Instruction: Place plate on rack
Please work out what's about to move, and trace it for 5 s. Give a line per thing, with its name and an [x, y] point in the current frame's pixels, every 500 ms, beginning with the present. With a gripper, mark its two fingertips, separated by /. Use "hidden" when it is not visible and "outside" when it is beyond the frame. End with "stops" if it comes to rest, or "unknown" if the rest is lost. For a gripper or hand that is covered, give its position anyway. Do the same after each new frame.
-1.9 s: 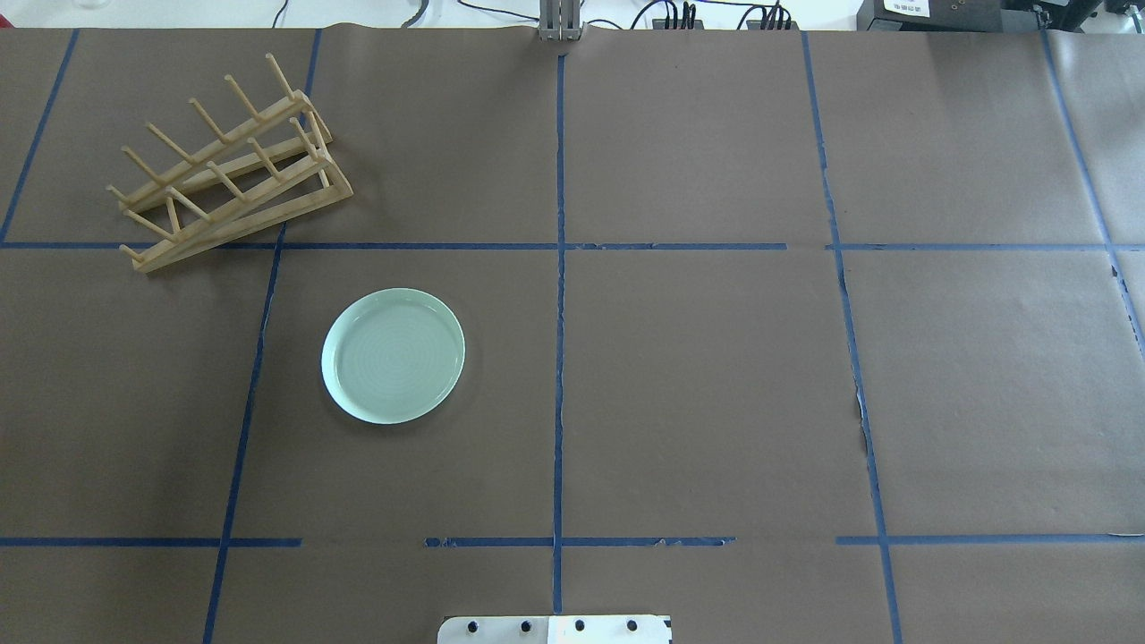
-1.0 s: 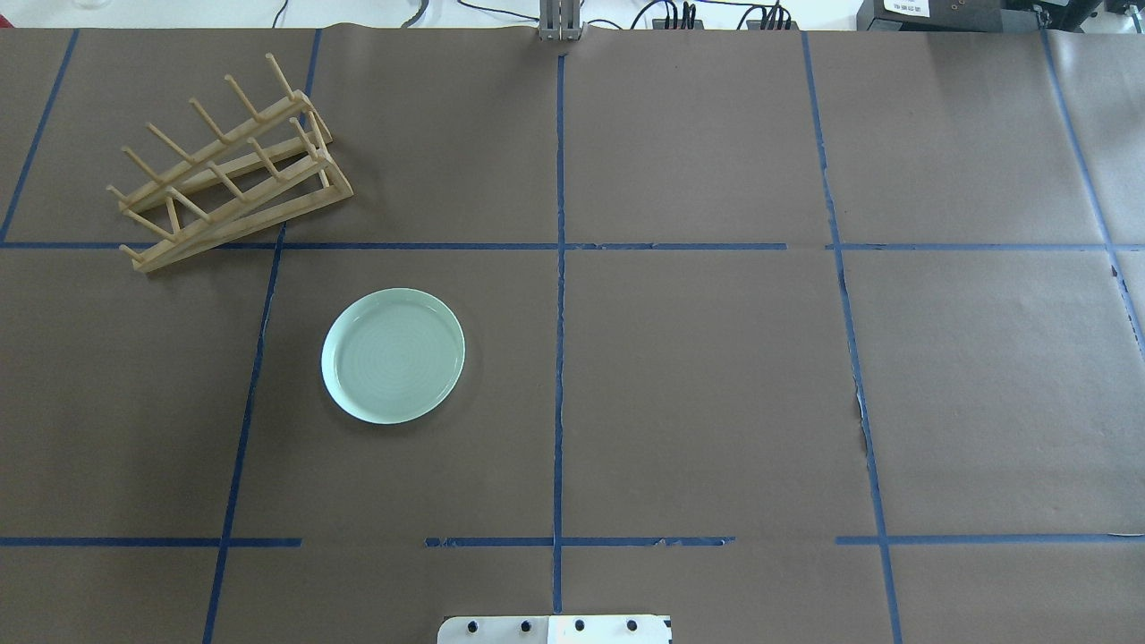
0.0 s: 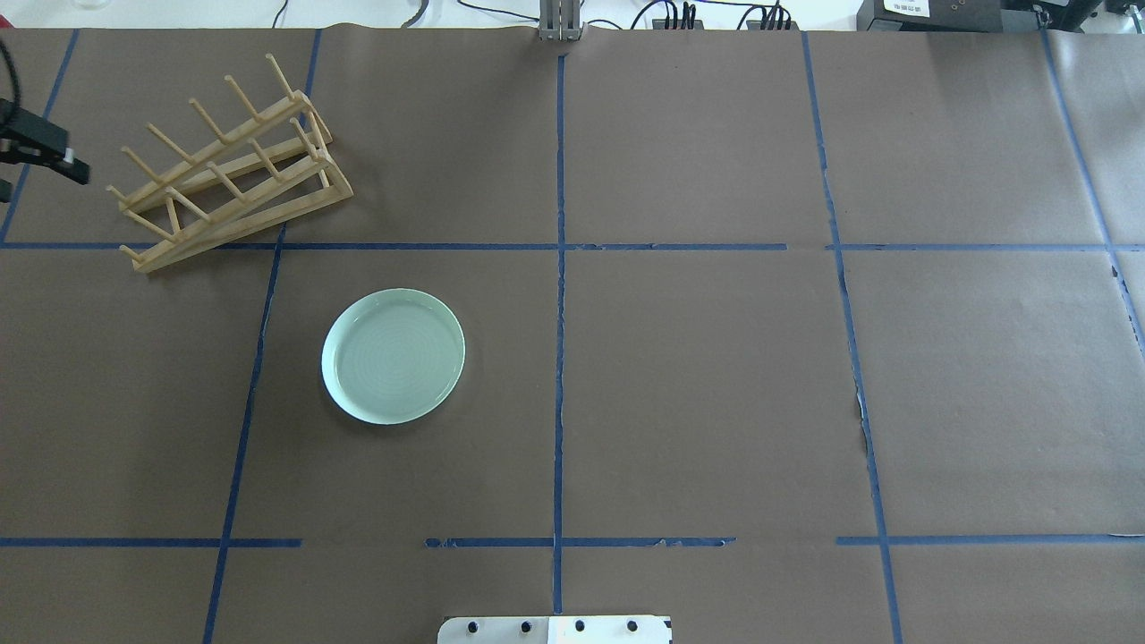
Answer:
pale green plate: [394, 356] [394, 356] [394, 356] [394, 356] [394, 356] [394, 356] [394, 356] [392, 345] [381, 283] [371, 222] [318, 113]
robot's left gripper: [7, 192]/[80, 175] [228, 260]/[299, 231] [332, 298]/[401, 274] [394, 317]/[459, 297] [415, 328]/[478, 310] [414, 325]/[470, 311] [416, 326]/[467, 313] [425, 329]/[462, 319] [447, 323]/[449, 323] [456, 246]/[458, 245] [373, 38]/[375, 36]

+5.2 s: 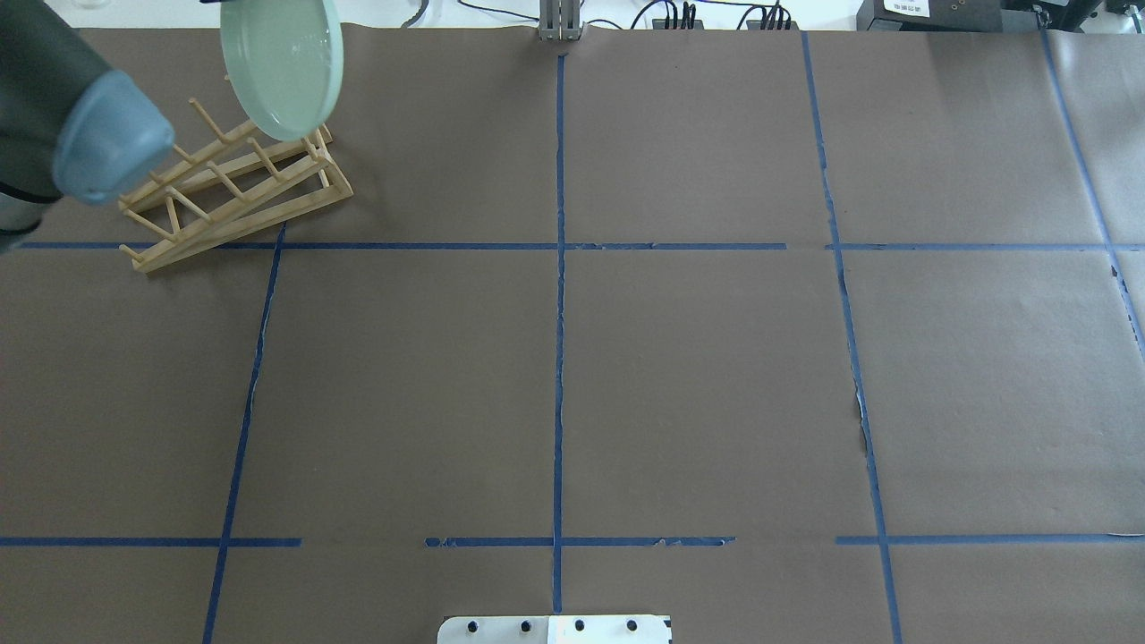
pale green plate: [281, 54] [227, 7] [228, 2] [239, 7] [249, 32] [255, 59] [261, 71] [265, 80] [265, 87] [267, 93] [268, 97]
robot's left gripper: outside outside outside outside outside [259, 24]/[260, 23] [269, 42]/[270, 41] [274, 51]/[275, 50] [271, 59]/[272, 58] [268, 62]/[274, 56] [243, 69]/[276, 37]

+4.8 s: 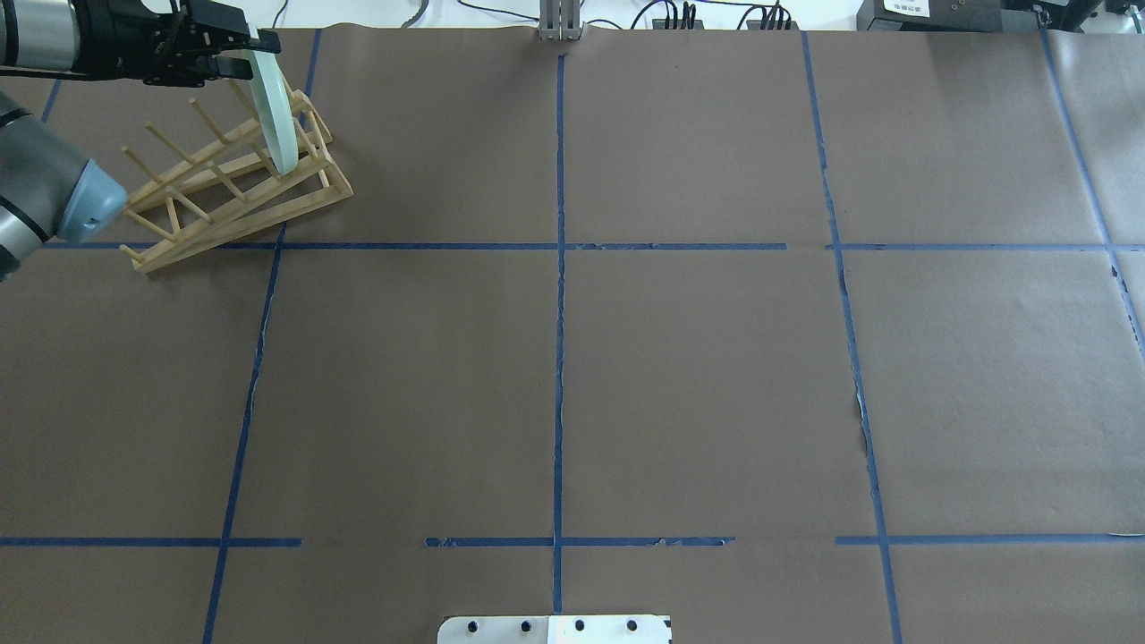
robot's left gripper: [256, 68]/[279, 47] [213, 69]/[246, 35] [105, 95]/[147, 77] outside outside outside outside outside outside outside outside

